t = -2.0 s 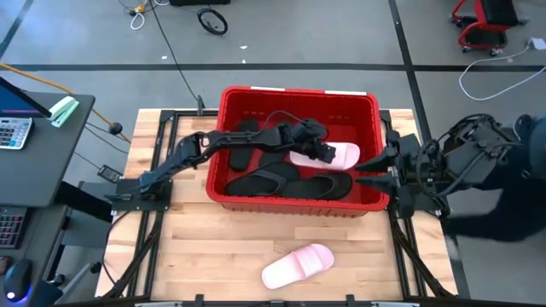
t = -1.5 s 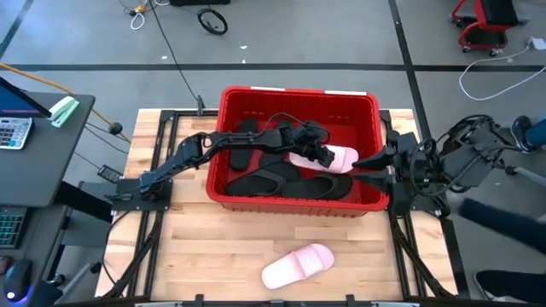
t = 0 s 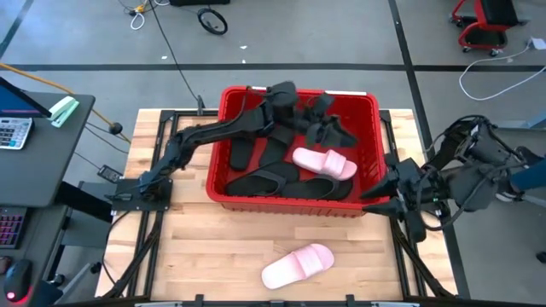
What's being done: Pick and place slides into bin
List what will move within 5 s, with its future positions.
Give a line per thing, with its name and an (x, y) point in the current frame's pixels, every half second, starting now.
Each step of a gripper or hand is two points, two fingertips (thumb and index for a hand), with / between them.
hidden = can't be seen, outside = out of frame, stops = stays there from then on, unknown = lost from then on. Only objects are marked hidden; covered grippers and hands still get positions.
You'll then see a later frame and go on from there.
pink slide sandal: (298, 266) (298, 266) (298, 266) (298, 266) (298, 266) (298, 266) (301, 267) (308, 270) (316, 273) (317, 223) (316, 146)
left gripper: (357, 139)/(352, 146) (345, 196)/(334, 211) (316, 232)/(316, 246) (309, 251)/(312, 262) (307, 264)/(311, 273) (305, 266)/(308, 273) (308, 267)/(309, 273) (317, 271)/(317, 276) (326, 275)/(325, 279) (325, 225)/(323, 229) (323, 142)/(321, 146)
right gripper: (359, 197)/(362, 209) (361, 188)/(361, 201) (359, 218)/(361, 230) (352, 244)/(352, 256) (344, 269)/(341, 281) (343, 275)/(339, 285) (344, 276)/(342, 286) (348, 279)/(346, 290) (352, 283)/(351, 294) (362, 259)/(364, 272) (372, 193)/(372, 206)
hand on the right: outside outside outside outside outside outside (469, 86)/(472, 93) (476, 58)/(477, 64) (483, 30)/(483, 35) (461, 36)/(458, 41) (433, 51)/(431, 55)

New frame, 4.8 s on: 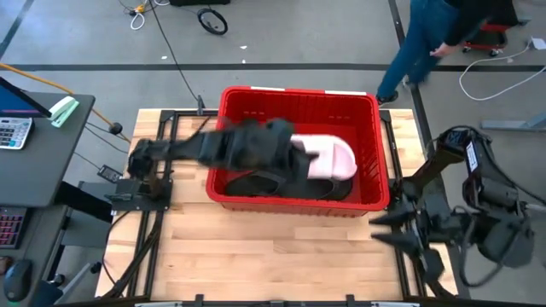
pink slide sandal: (313, 156) (321, 130) (325, 126) (325, 138) (325, 138) (325, 136) stops
left gripper: (319, 153)/(317, 158) (328, 125)/(326, 130) (335, 119)/(332, 123) (336, 131)/(333, 135) (339, 127)/(336, 131) (346, 116)/(344, 120) (354, 105)/(352, 109) (331, 95)/(330, 99) (288, 85)/(288, 89) (246, 75)/(245, 80) (209, 79)/(209, 84)
right gripper: (369, 222)/(369, 235) (378, 151)/(375, 161) (386, 104)/(381, 112) (383, 105)/(379, 114) (376, 118)/(373, 127) (374, 132)/(372, 142) (373, 147)/(370, 157) (376, 148)/(374, 158) (382, 141)/(382, 151) (389, 133)/(389, 143) (388, 140)/(390, 150)

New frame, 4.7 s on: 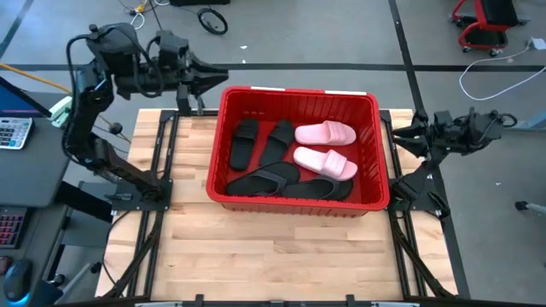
left gripper: (229, 72)/(229, 77) (197, 84)/(197, 88) (165, 95)/(165, 100) (146, 108)/(146, 112) (179, 120)/(179, 124) (201, 125)/(202, 128) (203, 126)/(203, 130) (203, 127)/(203, 130) (205, 130)/(205, 134) (206, 134)/(206, 138) (207, 141)/(207, 145)
right gripper: (392, 130)/(392, 140) (386, 146)/(388, 156) (380, 162)/(385, 173) (374, 175)/(380, 187) (370, 176)/(374, 188) (367, 173)/(368, 183) (360, 189)/(364, 201) (354, 197)/(356, 206) stops

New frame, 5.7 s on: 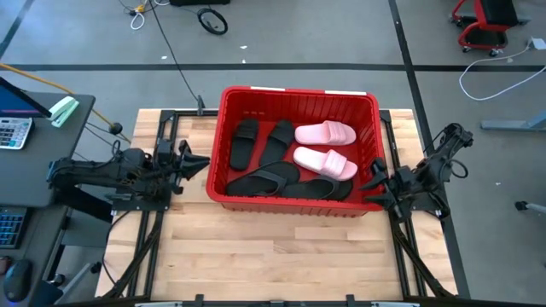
hand on the right: outside outside outside outside outside (494, 136)/(494, 144) (469, 124)/(472, 133) (434, 34)/(435, 41) outside outside outside

